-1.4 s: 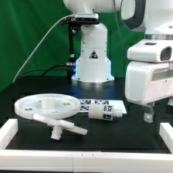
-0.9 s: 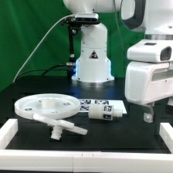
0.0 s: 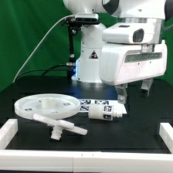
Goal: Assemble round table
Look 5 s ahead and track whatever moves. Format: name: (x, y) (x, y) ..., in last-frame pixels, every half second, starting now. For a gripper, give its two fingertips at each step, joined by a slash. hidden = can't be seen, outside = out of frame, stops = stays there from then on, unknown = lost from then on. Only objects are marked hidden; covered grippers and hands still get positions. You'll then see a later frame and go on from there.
white cylindrical table leg: (104, 112) (104, 112) (104, 112) (106, 112) (110, 111) (115, 110) (119, 108) (139, 104) (141, 104) (132, 106) (133, 106)
gripper: (125, 103)/(142, 98) (110, 99)/(125, 94) (102, 105)/(115, 99) (100, 109)/(111, 104) (100, 117)/(110, 112) (108, 115)/(114, 112) (118, 111)/(123, 108) (140, 108)/(139, 106) (147, 107)/(140, 105) (140, 109)/(129, 108) (145, 107)/(131, 107)

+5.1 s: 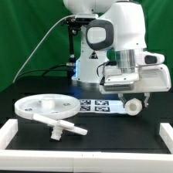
white cylindrical table leg: (134, 106) (133, 109) (132, 111) (131, 111) (130, 111) stops
gripper: (143, 108)/(130, 108) (143, 109)/(123, 109) (144, 109)/(121, 109) (139, 94)/(116, 94) (131, 95)/(114, 94) (99, 106)/(92, 102) (79, 104)/(82, 100) (47, 94)/(62, 91) (36, 96)/(56, 93) (37, 106)/(57, 103) (39, 107)/(58, 104)

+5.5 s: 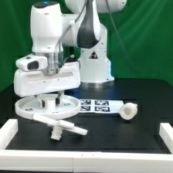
white round tabletop: (48, 106) (63, 95) (93, 86) (101, 89) (111, 100) (131, 116) (127, 123) (124, 130) (121, 138) (121, 136) (121, 136)
white cross-shaped table base: (59, 126) (59, 126) (59, 126) (59, 126) (59, 126) (59, 126) (54, 126) (48, 127) (44, 127) stops
gripper: (43, 107)/(54, 104) (55, 92)/(67, 89) (89, 84)/(102, 83) (92, 86)/(106, 85) (106, 98)/(120, 96) (122, 111)/(137, 108) (124, 124)/(138, 120) (116, 132)/(130, 128) (117, 137)/(130, 133) (121, 140)/(133, 136) (127, 145)/(137, 142)

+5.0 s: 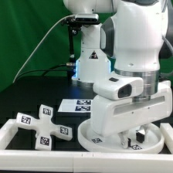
gripper: (127, 145)/(137, 142) (139, 148)/(149, 144) (131, 143)/(152, 135) (133, 126)/(156, 120) (128, 105)/(153, 102) (133, 103)/(159, 101) (109, 102)/(136, 102) (113, 102)/(139, 103) (114, 104)/(139, 105) (114, 104)/(140, 106) (114, 106)/(139, 109)

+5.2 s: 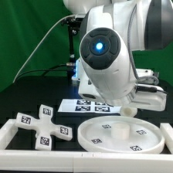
white cylindrical table leg: (129, 111) (127, 109) (125, 107) (124, 102) (122, 91) (122, 91) (121, 94) (119, 98) (117, 102) (119, 105) (122, 109)
gripper: (115, 106)/(139, 109) (115, 110)/(137, 113) (119, 111)/(133, 113) (116, 95)/(131, 97) (115, 90)/(131, 90) (111, 91)/(129, 90) (110, 94)/(129, 94) (112, 95)/(131, 94) (107, 97)/(125, 97) (113, 100)/(132, 100) (113, 105)/(131, 105)

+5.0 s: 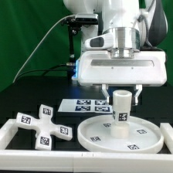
gripper: (113, 105)/(131, 105) (113, 106)/(132, 106) (111, 105)/(140, 105) (110, 105)/(139, 104) (111, 105)/(135, 104) (114, 104)/(132, 105) (117, 104)/(128, 108) (115, 106)/(122, 109) (112, 101)/(134, 103) (110, 104)/(139, 103) (107, 110)/(135, 107)

